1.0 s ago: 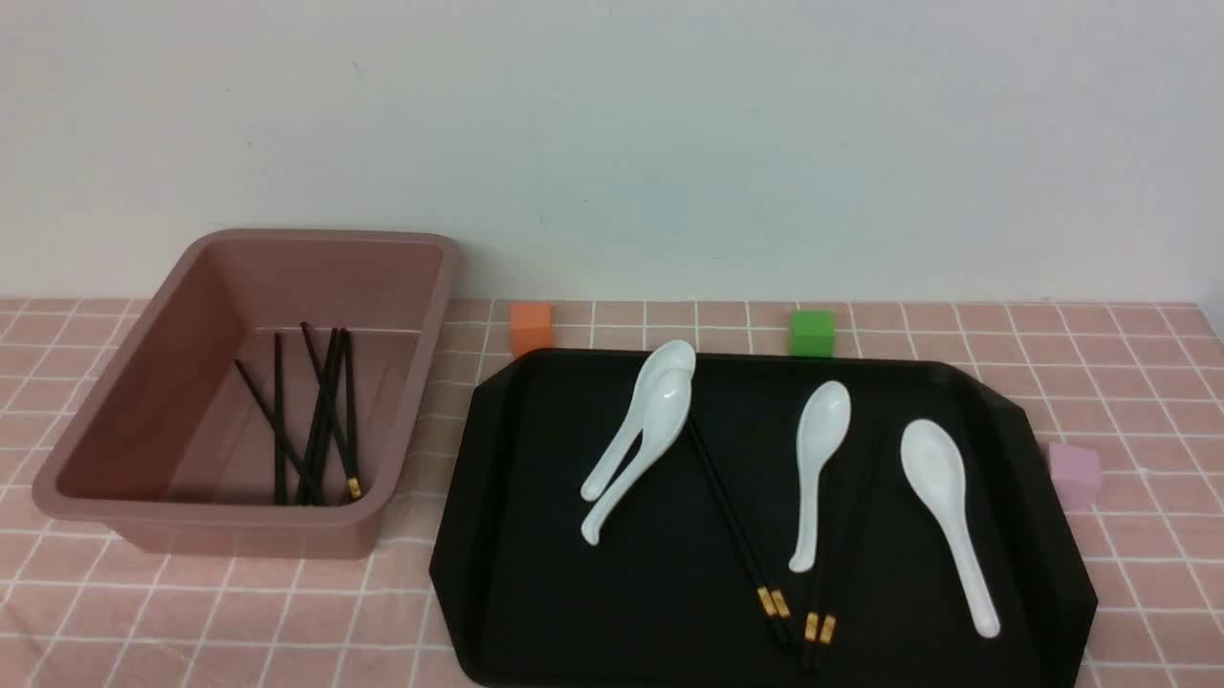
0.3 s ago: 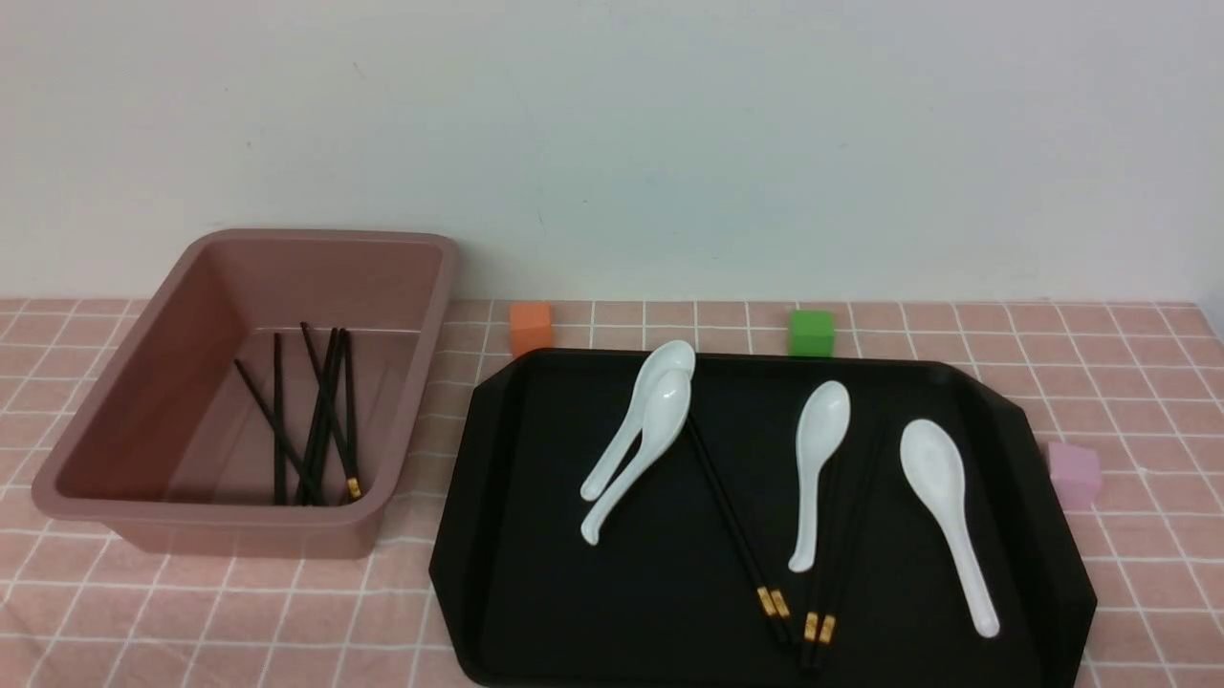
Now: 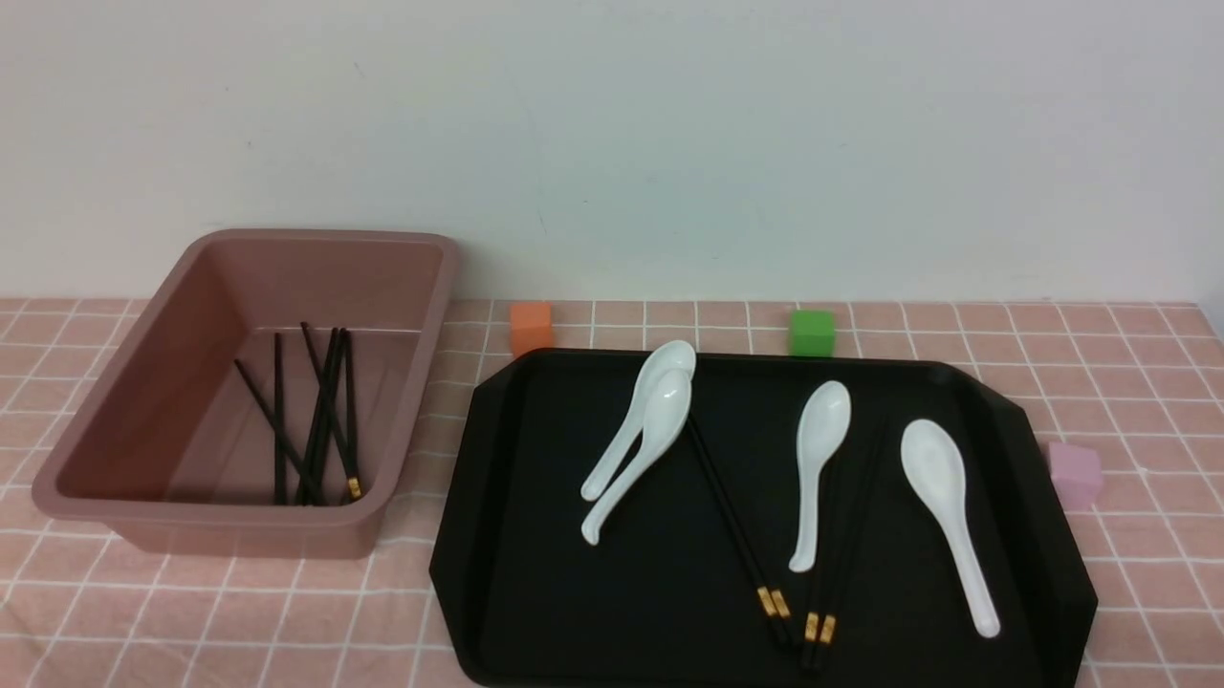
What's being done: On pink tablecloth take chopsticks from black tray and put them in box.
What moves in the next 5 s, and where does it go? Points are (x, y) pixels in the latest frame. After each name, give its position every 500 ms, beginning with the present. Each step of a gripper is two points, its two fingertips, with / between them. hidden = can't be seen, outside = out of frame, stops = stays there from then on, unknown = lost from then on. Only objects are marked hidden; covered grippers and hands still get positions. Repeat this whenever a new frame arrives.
pair of black chopsticks with gold bands: (845, 537) (845, 537) (845, 537) (845, 537) (845, 537) (845, 537) (847, 540) (846, 541) (845, 542) (819, 399) (428, 182)
white ceramic spoon: (817, 459) (817, 459) (817, 459) (817, 459) (817, 459) (817, 459) (812, 460) (811, 461) (797, 458) (809, 466) (777, 459)
robot's right gripper: outside outside outside (980, 626)/(988, 626) (811, 580)/(881, 584) (799, 598)/(869, 606) (820, 597)/(868, 602) (833, 601)/(867, 603) (839, 599)/(862, 599) (858, 490)/(883, 491) (430, 268)/(454, 266)

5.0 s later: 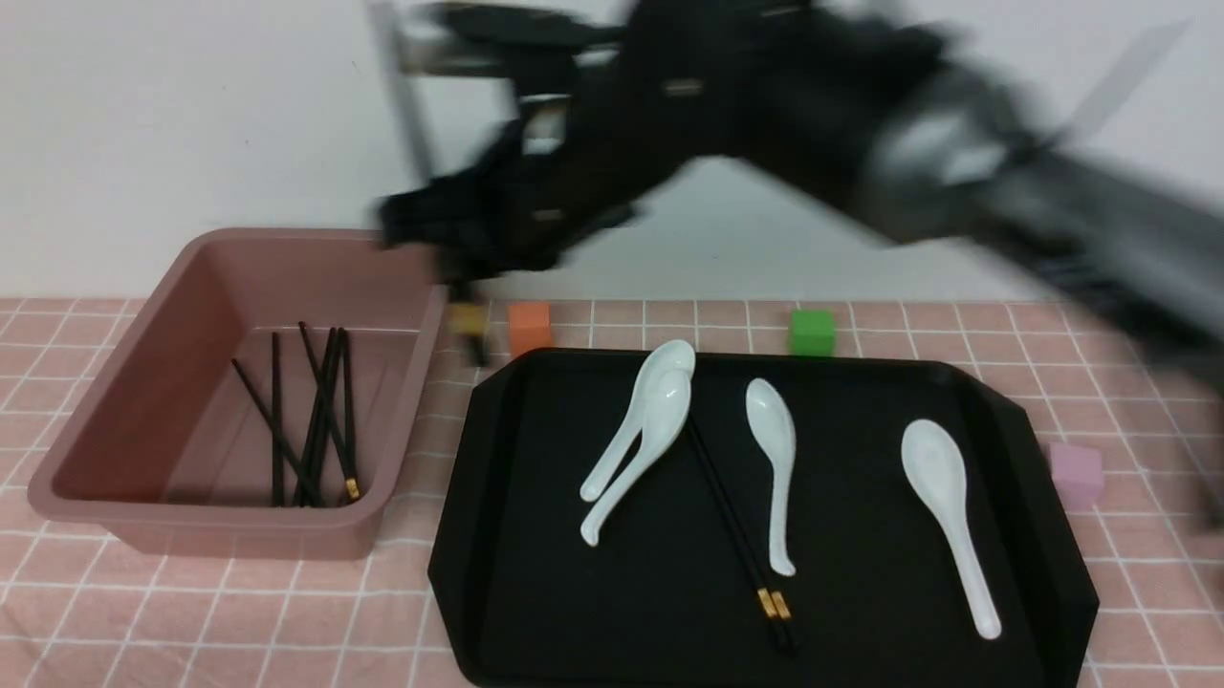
pair of black chopsticks with gold bands: (428, 182) (310, 260) (279, 426) stops
white ceramic spoon: (777, 459) (799, 461) (803, 457) (794, 457) (784, 457) (775, 457) (787, 459) (800, 461) (813, 462) (791, 456) (794, 455)
robot's right gripper: (430, 268)/(454, 266) (318, 334)/(343, 330) (333, 274)/(406, 259) outside (985, 454)/(986, 454) (1119, 546)/(1119, 545) outside outside stops

